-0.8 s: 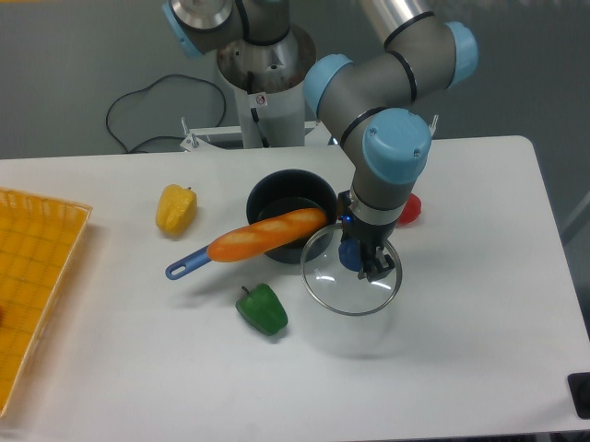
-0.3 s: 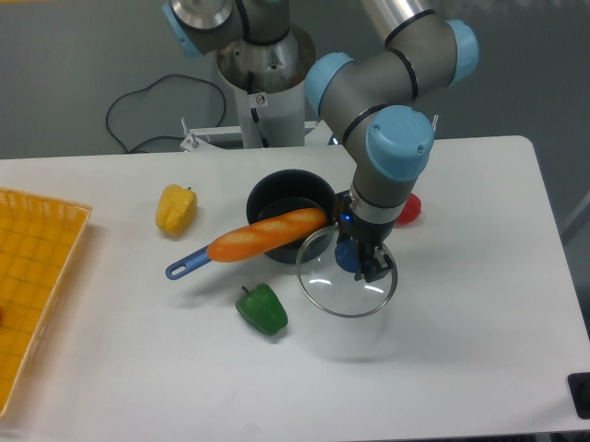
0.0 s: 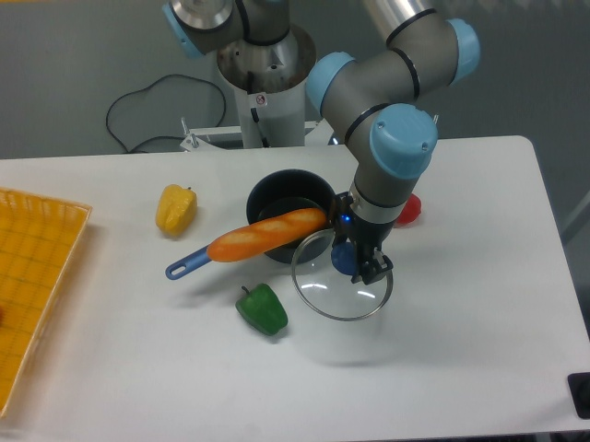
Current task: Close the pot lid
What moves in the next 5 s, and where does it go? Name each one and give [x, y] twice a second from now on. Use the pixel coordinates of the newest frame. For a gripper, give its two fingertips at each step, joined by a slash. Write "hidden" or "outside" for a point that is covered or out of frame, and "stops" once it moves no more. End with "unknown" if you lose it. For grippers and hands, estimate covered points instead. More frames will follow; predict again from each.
glass pot lid with blue knob: [342, 274] [324, 274] [306, 246] [295, 219] [287, 206] [283, 203] [282, 203] [283, 204] stops
gripper: [351, 272]/[342, 256] [334, 271]/[325, 255] [316, 244]/[307, 229] [305, 212]/[297, 198] [295, 201]/[288, 186] [290, 198]/[283, 183] [290, 198]/[284, 184] [292, 200]/[286, 185] stops

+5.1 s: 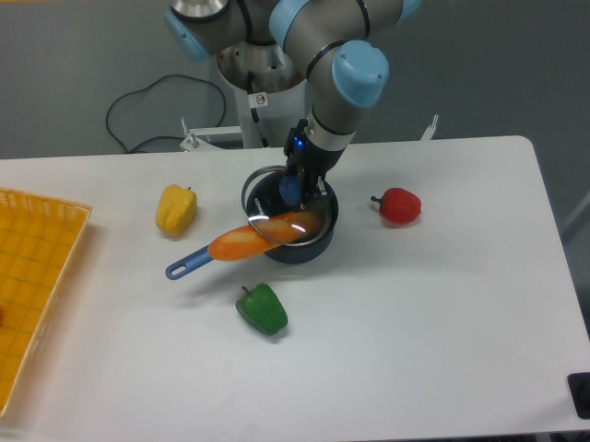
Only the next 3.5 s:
gripper: [296, 202]/[291, 188] [296, 203]/[291, 188] [302, 202]/[297, 187] [301, 202]/[296, 186] [305, 210]/[293, 176] [309, 213]/[295, 173] [343, 225]/[325, 184] [418, 229]/[396, 186]

